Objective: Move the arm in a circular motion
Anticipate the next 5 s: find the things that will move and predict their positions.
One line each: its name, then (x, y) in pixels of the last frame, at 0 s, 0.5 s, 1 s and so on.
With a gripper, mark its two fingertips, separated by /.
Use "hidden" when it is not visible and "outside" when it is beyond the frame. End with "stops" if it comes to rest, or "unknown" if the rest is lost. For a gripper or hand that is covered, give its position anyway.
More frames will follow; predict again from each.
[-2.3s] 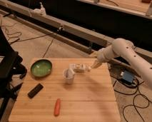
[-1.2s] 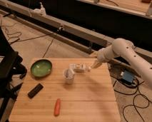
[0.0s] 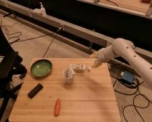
robot's right gripper: (92, 67)/(91, 57) (91, 59)/(91, 58) (88, 56)/(88, 55) (80, 59)/(79, 58) (83, 66)/(82, 65) (97, 66)/(96, 65) (96, 58)/(96, 57) (87, 56)/(86, 55) (79, 64)/(78, 63) (86, 72)/(85, 71) (101, 68)/(101, 67)

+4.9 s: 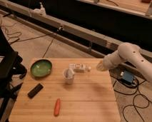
robot's right gripper: (99, 70)/(99, 69) (101, 61)/(101, 60) (87, 56)/(87, 55) (75, 63)/(74, 62) (82, 72)/(81, 71) (98, 68)/(98, 67) (95, 59)/(95, 58) (81, 59)/(80, 58) (75, 67)/(74, 66) (87, 73)/(87, 72) (98, 66)/(98, 65)

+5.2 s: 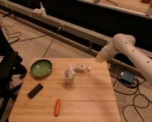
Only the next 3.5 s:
robot's right gripper: (97, 61)/(97, 60) (85, 58)/(84, 57) (76, 68)/(75, 67) (91, 72)/(91, 71) (100, 64)/(100, 63) (91, 58)/(91, 57) (77, 62)/(77, 62) (84, 71)/(84, 70)

